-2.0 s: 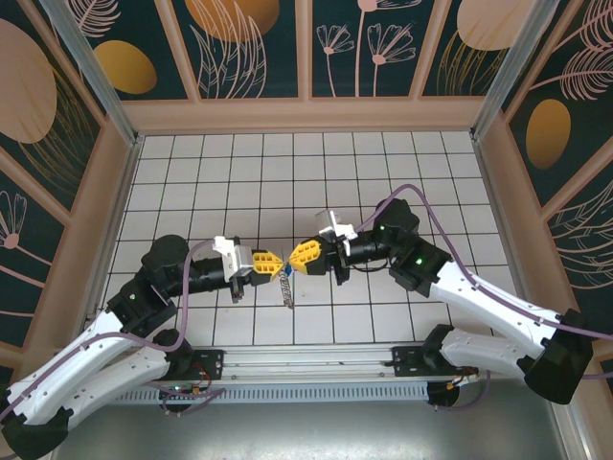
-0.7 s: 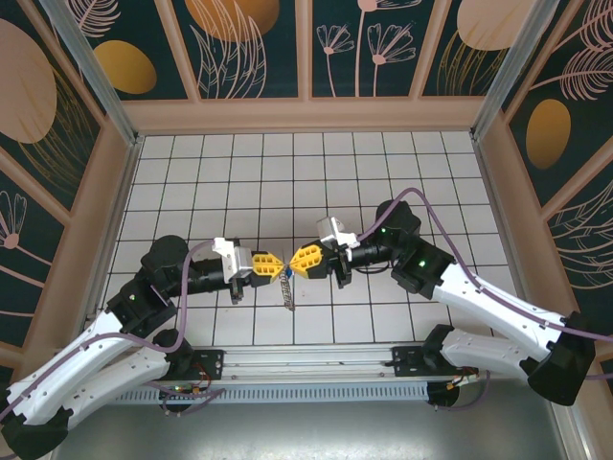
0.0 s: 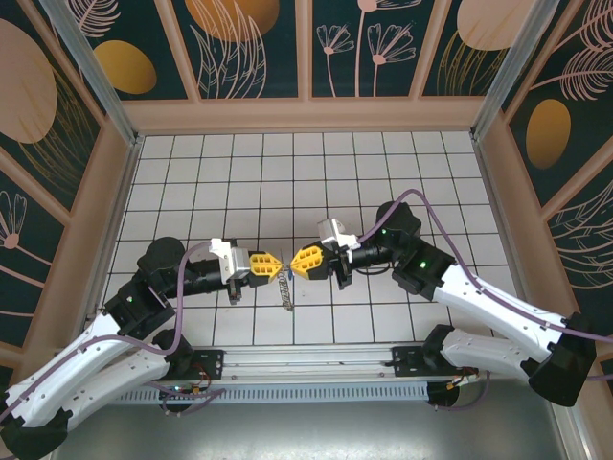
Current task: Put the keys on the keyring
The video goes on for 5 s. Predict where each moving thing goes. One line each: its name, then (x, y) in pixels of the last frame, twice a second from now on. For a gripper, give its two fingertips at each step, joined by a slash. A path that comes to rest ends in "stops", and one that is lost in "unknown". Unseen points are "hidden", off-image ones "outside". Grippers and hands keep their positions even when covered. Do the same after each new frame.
metal keyring holder plate: (284, 287) (284, 281) (286, 291) (289, 287) (292, 277) (292, 278) (290, 282) (288, 284) stops
robot's left gripper: (281, 264)/(281, 264) (280, 259)/(280, 259) (282, 266)/(282, 266) (286, 267)/(286, 267) (289, 257)/(289, 257) (289, 254)/(289, 254) (287, 262)/(287, 262) (289, 264)/(289, 264) (289, 245)/(291, 250) (287, 256)/(287, 256) (286, 262)/(286, 262)
robot's right gripper: (293, 268)/(293, 268) (297, 279)/(295, 269) (296, 277)/(294, 263) (292, 273)/(290, 263) (292, 259)/(292, 259) (292, 258)/(292, 258) (290, 266)/(290, 264) (293, 265)/(293, 264) (292, 252)/(292, 252) (291, 260)/(291, 258) (291, 265)/(291, 262)

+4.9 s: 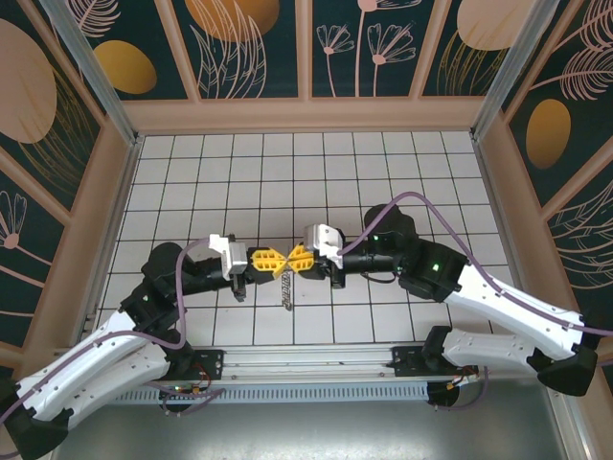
metal keyring holder plate: (286, 287) (289, 286) (292, 285) (294, 284) (292, 284) (290, 283) (292, 279) (294, 274) (291, 280) (290, 282) (289, 288)
robot's left gripper: (287, 261)/(287, 261) (289, 249)/(290, 255) (289, 252)/(289, 252) (292, 260)/(292, 260) (291, 245)/(292, 250) (292, 257)/(292, 257) (291, 261)/(291, 261) (291, 248)/(293, 256) (290, 253)/(290, 253) (291, 259)/(291, 259) (289, 258)/(289, 258)
robot's right gripper: (290, 264)/(290, 260) (293, 257)/(293, 256) (292, 255)/(292, 254) (295, 263)/(295, 259) (293, 251)/(293, 251) (296, 257)/(296, 256) (293, 262)/(293, 260) (296, 254)/(296, 254) (294, 256)/(294, 253) (299, 264)/(300, 254) (304, 269)/(305, 254)

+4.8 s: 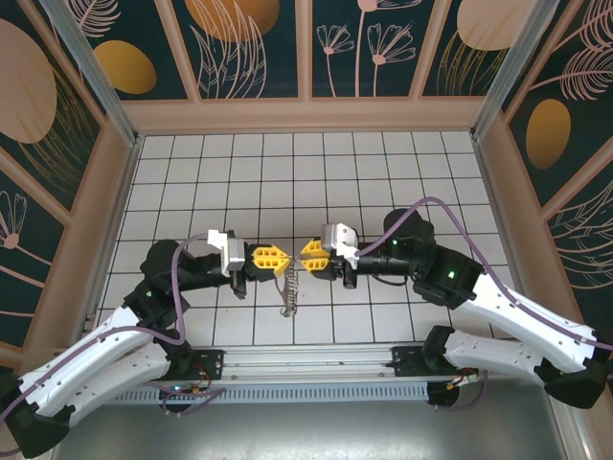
metal keyring holder plate: (288, 287) (289, 289) (285, 287) (288, 271) (290, 262) (289, 264) (287, 266) (286, 269) (284, 274) stops
robot's left gripper: (289, 258)/(289, 258) (289, 260)/(289, 260) (289, 260)/(289, 260) (285, 245)/(288, 257) (282, 242)/(286, 253) (288, 249)/(289, 252) (287, 253)/(287, 253) stops
robot's right gripper: (302, 262)/(303, 254) (303, 269)/(304, 253) (295, 265)/(295, 256) (295, 251)/(295, 251) (294, 251)/(294, 251) (294, 253)/(294, 253) (294, 255)/(295, 251) (294, 250)/(294, 249) (292, 254)/(292, 253) stops

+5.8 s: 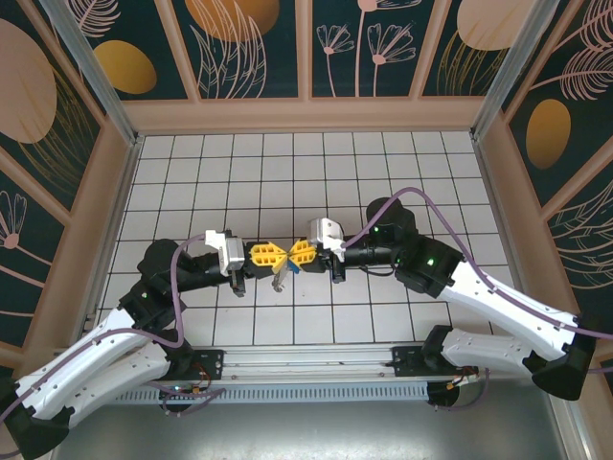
metal keyring holder plate: (281, 273) (280, 281) (280, 280) (281, 280) (280, 280) (280, 280) (287, 262) (287, 278) (286, 282) (288, 281) (287, 273)
robot's left gripper: (287, 255)/(287, 255) (286, 255)/(286, 255) (282, 253)/(282, 253) (282, 253)/(282, 253) (282, 253)/(282, 253) (281, 245)/(282, 251) (277, 241)/(281, 254) (280, 244)/(284, 255) (283, 254)/(283, 254) stops
robot's right gripper: (290, 258)/(290, 255) (292, 260)/(292, 248) (299, 258)/(300, 244) (290, 263)/(290, 249) (287, 261)/(286, 252) (286, 250)/(286, 250) (288, 249)/(288, 249) (288, 256)/(288, 256) stops

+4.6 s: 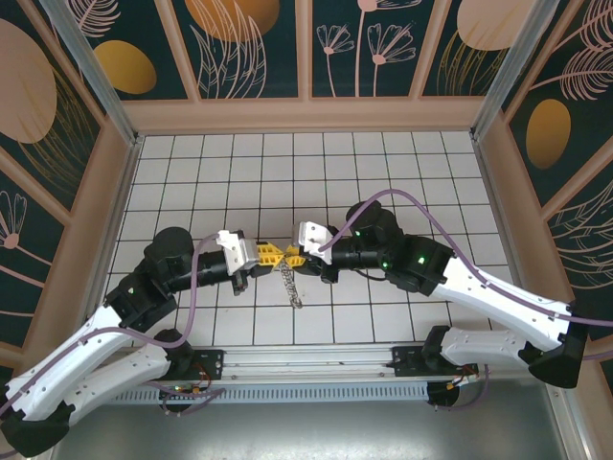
metal keyring holder plate: (288, 281) (287, 275) (289, 280) (289, 280) (288, 278) (284, 274) (282, 246) (280, 218) (282, 200) (288, 196) (300, 220)
robot's left gripper: (283, 254)/(283, 254) (284, 252)/(284, 252) (284, 253)/(284, 253) (285, 254)/(285, 254) (285, 254)/(285, 254) (285, 254)/(285, 254) (278, 236)/(284, 252) (254, 231)/(268, 243) (230, 233)/(248, 241) (229, 233)/(248, 241) (241, 233)/(271, 249)
robot's right gripper: (287, 260)/(288, 254) (289, 260)/(290, 255) (292, 256)/(292, 255) (287, 257)/(287, 256) (289, 255)/(289, 255) (295, 249)/(296, 249) (301, 234)/(301, 234) (296, 196)/(297, 196) (279, 174)/(279, 174) (305, 199)/(305, 199) (321, 234)/(323, 234)

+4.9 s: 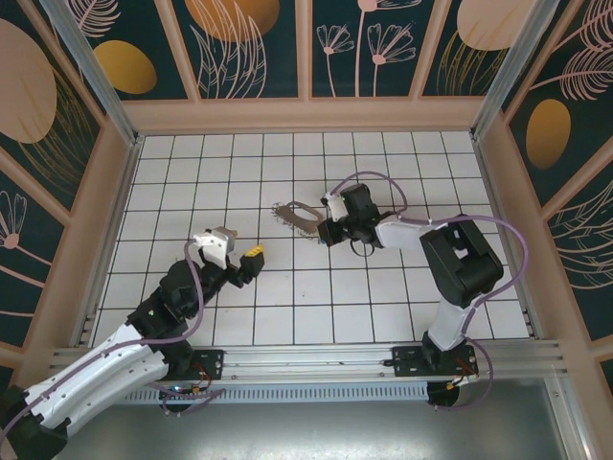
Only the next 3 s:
robot's left gripper: (237, 233)/(262, 245) (247, 235)/(278, 250) (204, 205)/(240, 204) (155, 227)/(189, 214) (153, 221)/(189, 211) (160, 216)/(196, 209) (161, 217)/(196, 211)
robot's right gripper: (320, 230)/(320, 230) (327, 223)/(346, 216) (392, 213)/(426, 214) (419, 218)/(454, 225) (416, 208)/(449, 213) (419, 204)/(452, 211) (421, 206)/(453, 213)

